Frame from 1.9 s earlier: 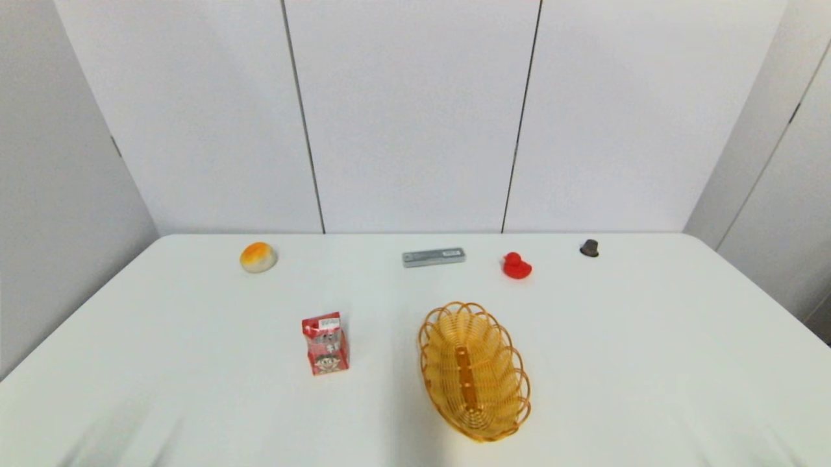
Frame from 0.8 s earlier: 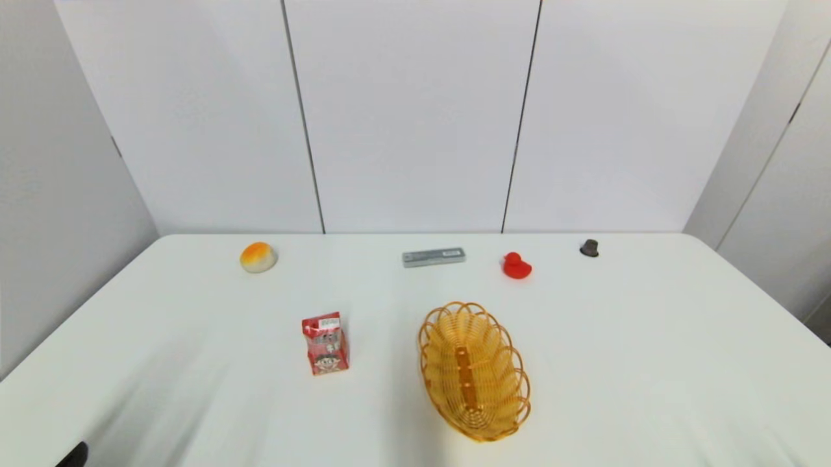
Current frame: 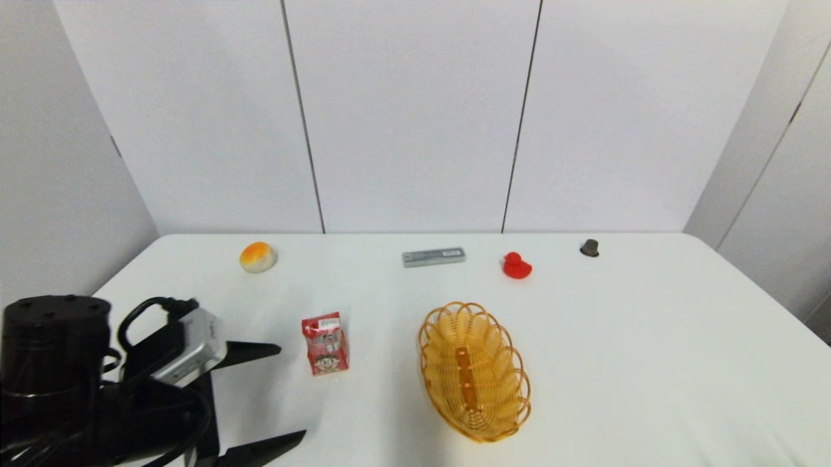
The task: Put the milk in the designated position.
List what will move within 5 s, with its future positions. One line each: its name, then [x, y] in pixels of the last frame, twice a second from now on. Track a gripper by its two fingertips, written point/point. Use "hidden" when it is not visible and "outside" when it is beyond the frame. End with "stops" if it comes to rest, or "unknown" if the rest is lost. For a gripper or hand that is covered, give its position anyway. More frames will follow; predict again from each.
red milk carton: [326, 344] [337, 334] [337, 332] [336, 333] [337, 321] [392, 264] [510, 268] [585, 311] [593, 334] [588, 348] [599, 362]
robot's left gripper: [267, 358]/[294, 440] [328, 307]/[355, 363] [335, 307]/[362, 358] [342, 308]/[360, 339] [346, 315]/[355, 330] [402, 238]/[413, 251] [528, 244]/[543, 262] [610, 281]/[628, 302] [590, 337]/[604, 358] [598, 336]/[612, 357] [598, 337]/[613, 358]

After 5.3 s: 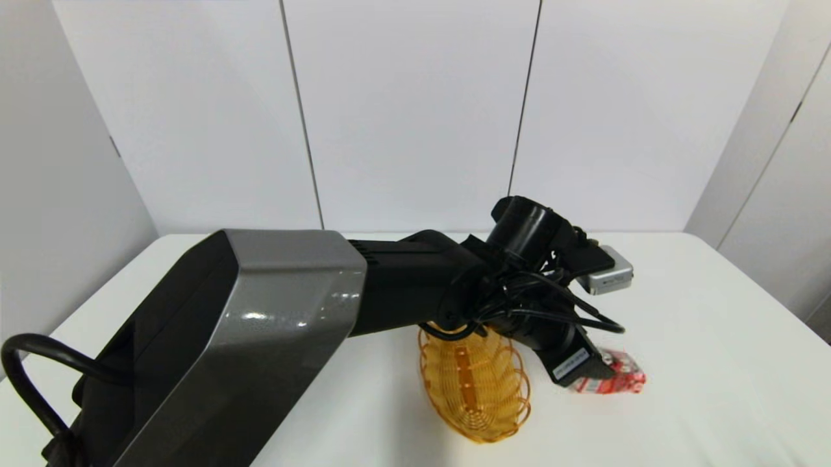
robot's left gripper: [591, 332]/[617, 369] [585, 320]/[625, 377] [569, 291]/[621, 355] [492, 239]/[547, 303] [354, 227]/[399, 285] [223, 222]/[274, 273] [139, 242]/[201, 288] [62, 295]/[138, 342] outside/[89, 428] outside outside

